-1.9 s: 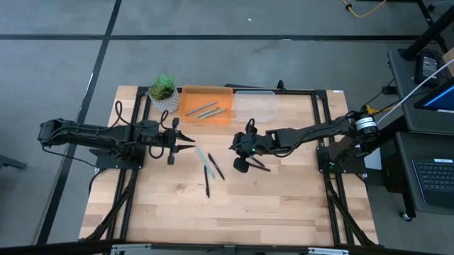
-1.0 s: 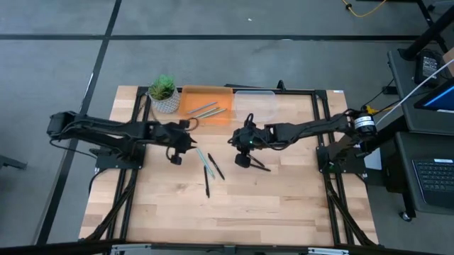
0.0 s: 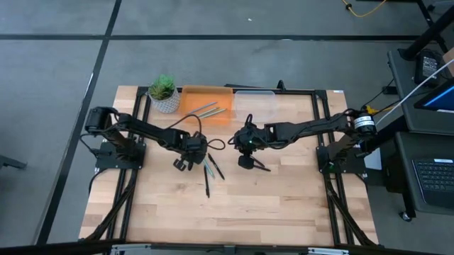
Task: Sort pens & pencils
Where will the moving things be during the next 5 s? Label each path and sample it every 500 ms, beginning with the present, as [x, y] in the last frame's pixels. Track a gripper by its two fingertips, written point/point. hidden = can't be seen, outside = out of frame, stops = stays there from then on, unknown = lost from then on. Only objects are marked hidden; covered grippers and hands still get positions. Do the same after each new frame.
teal pencil: [205, 162] [206, 162] [208, 161] [208, 161] [208, 161] [209, 160] [210, 159] [212, 159] [216, 158] stops
robot's left gripper: [198, 153]/[196, 155] [201, 150]/[199, 153] [204, 148]/[202, 151] [205, 150]/[203, 153] [206, 154]/[203, 156] [205, 157]/[204, 157] [204, 157]/[204, 158] [204, 156]/[204, 156] [205, 154]/[205, 154] [211, 153]/[210, 154] [212, 150]/[210, 153]
robot's right gripper: [235, 149]/[235, 147] [235, 149]/[235, 147] [235, 149]/[235, 148] [235, 149]/[236, 148] [236, 150]/[236, 149] [236, 150]/[236, 149] [236, 151]/[237, 150] [237, 151]/[237, 150] [240, 153]/[240, 152] [241, 155]/[241, 153] [241, 157]/[241, 156]

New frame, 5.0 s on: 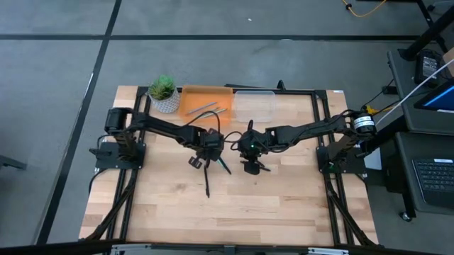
teal pencil: [216, 157] [216, 157] [214, 157] [214, 157] [214, 157] [215, 156] [215, 154] [216, 147] [219, 130] [216, 117] [212, 106]
robot's left gripper: [212, 150]/[210, 153] [212, 151]/[210, 154] [212, 159]/[210, 161] [211, 159]/[209, 161] [210, 159]/[209, 160] [210, 158]/[209, 159] [207, 153]/[206, 154] [205, 145]/[205, 145] [206, 127]/[205, 128] [207, 105]/[206, 106] [207, 99]/[207, 100]

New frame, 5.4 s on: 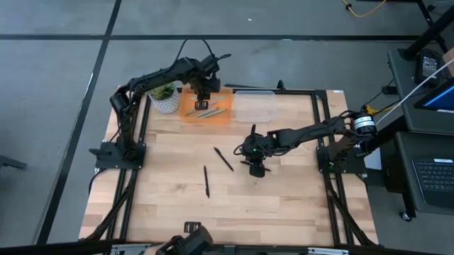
teal pencil: [209, 98] [207, 102] [203, 106] [203, 107] [205, 108] stops
robot's left gripper: [209, 98]/[209, 99] [207, 102]/[207, 103] [203, 106]/[203, 106] [200, 108]/[200, 109] [204, 105]/[204, 108] [204, 106]/[204, 109] [214, 113]/[213, 116] [204, 130]/[203, 133] [196, 143]/[196, 146] [195, 148]/[195, 151] [195, 149]/[195, 152]
robot's right gripper: [246, 161]/[246, 160] [246, 161]/[246, 160] [245, 161]/[245, 159] [245, 160]/[245, 159] [245, 160]/[245, 159] [242, 159]/[242, 158] [235, 152]/[235, 150] [245, 149]/[245, 147] [255, 157]/[255, 156] [260, 165]/[260, 164] [257, 166]/[258, 161]

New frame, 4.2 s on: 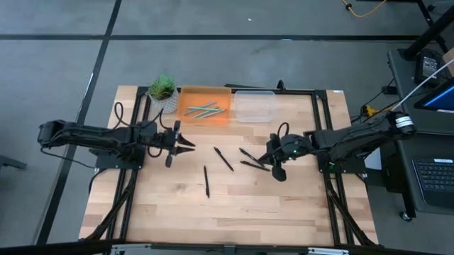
black pen: [252, 157] [252, 157] [252, 157] [252, 157] [252, 157] [252, 157] [252, 157] [251, 156] [246, 150] [245, 136] [249, 123]
robot's right gripper: [258, 163]/[258, 161] [258, 168]/[258, 166] [256, 165]/[258, 159] [253, 163]/[254, 157] [254, 162]/[255, 156] [254, 163]/[256, 157] [255, 159]/[256, 157] [255, 158]/[255, 157] [247, 154]/[247, 153] [246, 138]/[246, 137] [250, 127]/[250, 125]

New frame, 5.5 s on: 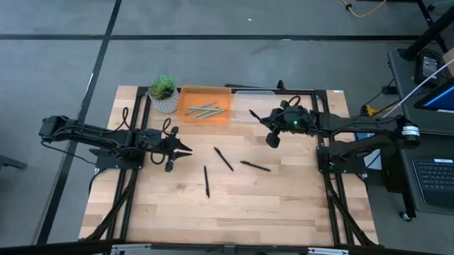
black pen: [261, 120] [264, 113] [263, 109] [258, 108] [258, 111] [259, 110] [257, 114] stops
robot's right gripper: [260, 122]/[261, 121] [263, 115]/[263, 114] [262, 110]/[262, 109] [258, 109]/[258, 108] [259, 113]/[259, 112] [260, 113]/[260, 112] [259, 114]/[260, 111] [253, 106]/[255, 103] [248, 110]/[249, 107] [253, 114]/[254, 111] [259, 125]/[259, 122]

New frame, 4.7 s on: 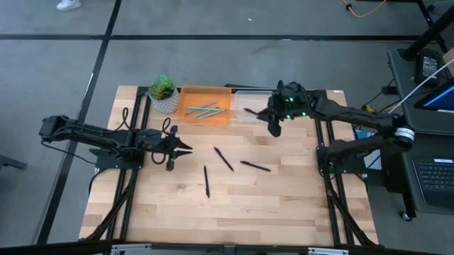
robot's right gripper: [257, 118]/[258, 115] [258, 131]/[258, 127] [257, 148]/[257, 144] [259, 159]/[260, 155] [259, 168]/[260, 165] [256, 171]/[256, 168] [257, 168]/[258, 165] stops

